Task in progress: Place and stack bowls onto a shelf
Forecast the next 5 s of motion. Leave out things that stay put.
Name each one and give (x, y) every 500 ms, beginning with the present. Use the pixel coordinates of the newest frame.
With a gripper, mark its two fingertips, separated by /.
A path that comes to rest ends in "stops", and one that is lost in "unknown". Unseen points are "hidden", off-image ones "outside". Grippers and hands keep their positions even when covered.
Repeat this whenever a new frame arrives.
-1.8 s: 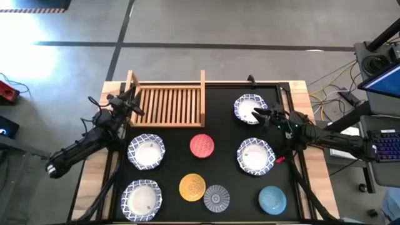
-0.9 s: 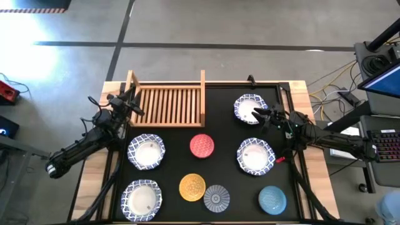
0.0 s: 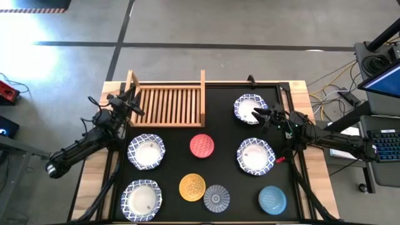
left gripper: (136, 86)/(144, 114) (136, 86)/(144, 114) (136, 86)/(144, 114) (136, 86)/(144, 114) (136, 86)/(144, 114) (136, 86)/(144, 114) (136, 86)/(144, 114) (136, 86)/(144, 114) (136, 86)/(144, 115) (145, 94)/(151, 117) (160, 106)/(163, 120)

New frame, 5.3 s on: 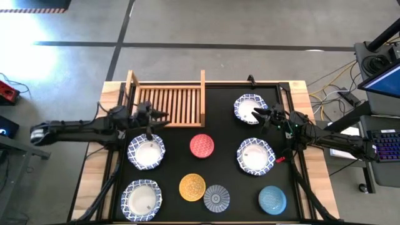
red patterned bowl: (202, 146) (202, 146) (202, 146) (202, 146) (201, 145) (197, 142) (183, 131) (158, 112) (148, 106) (150, 103) (150, 103)
left gripper: (169, 114)/(171, 122) (181, 131)/(181, 141) (187, 146)/(186, 157) (193, 148)/(189, 160) (195, 150)/(191, 158) (192, 149)/(190, 153) (181, 139)/(180, 143) (161, 121)/(161, 125) (155, 113)/(156, 117) (156, 109)/(158, 112) (155, 108)/(160, 115)

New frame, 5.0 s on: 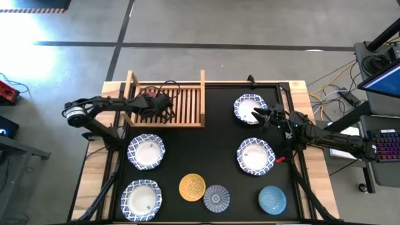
yellow patterned bowl: (192, 187) (192, 187) (192, 187) (192, 187) (192, 187) (192, 187) (191, 186) (189, 181) (176, 149) (164, 122) (156, 110)
left gripper: (155, 108)/(160, 115) (162, 120)/(164, 128) (169, 132)/(168, 141) (176, 146)/(171, 155) (182, 164)/(175, 171) (188, 182)/(179, 187) (184, 183)/(179, 186) (181, 178)/(177, 181) (167, 148)/(165, 150) (155, 121)/(153, 123) (148, 111)/(145, 113)

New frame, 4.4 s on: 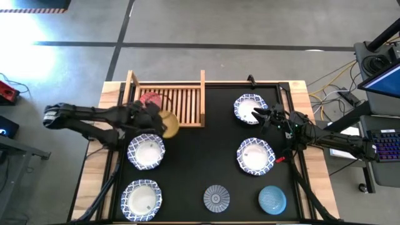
yellow patterned bowl: (166, 124) (158, 112) (150, 100) stops
left gripper: (157, 123)/(154, 126) (149, 113)/(147, 115) (142, 102)/(139, 104) (144, 100)/(139, 103) (147, 101)/(140, 105) (161, 115)/(158, 121) (176, 134)/(179, 139) (180, 144)/(180, 151) stops

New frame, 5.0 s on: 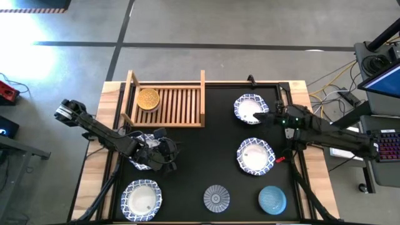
light blue bowl: (273, 200) (273, 200) (273, 200) (273, 200) (273, 200) (273, 202) (271, 204) (271, 204) (271, 204) (268, 203) (248, 183)
right gripper: (253, 116)/(255, 113) (256, 137)/(256, 132) (259, 158)/(256, 151) (262, 179)/(257, 171) (267, 194)/(260, 186) (268, 197)/(261, 190) (267, 197)/(261, 191) (267, 196)/(261, 191) (266, 196)/(262, 192) (265, 195)/(262, 191) (250, 179)/(248, 174)

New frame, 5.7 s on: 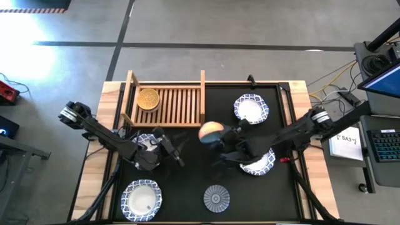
light blue bowl: (212, 133) (201, 126) (196, 126) (193, 128) (191, 132) (187, 128) (181, 110) (175, 92) (172, 89) (170, 89) (168, 89)
left gripper: (186, 133)/(189, 139) (184, 130)/(189, 137) (182, 127)/(188, 135) (181, 124)/(187, 133) (181, 126)/(184, 132) (178, 125)/(180, 129) (172, 109)/(174, 113) (166, 93)/(169, 97) (164, 91)/(167, 93) (163, 93)/(166, 92) (162, 94)/(166, 91)
right gripper: (221, 136)/(222, 131) (210, 131)/(212, 126) (205, 132)/(207, 128) (202, 135)/(205, 130) (199, 138)/(203, 134) (196, 139)/(202, 132) (198, 137)/(203, 127) (200, 136)/(205, 122) (201, 133)/(207, 119) (202, 130)/(208, 117) (202, 127)/(209, 115)

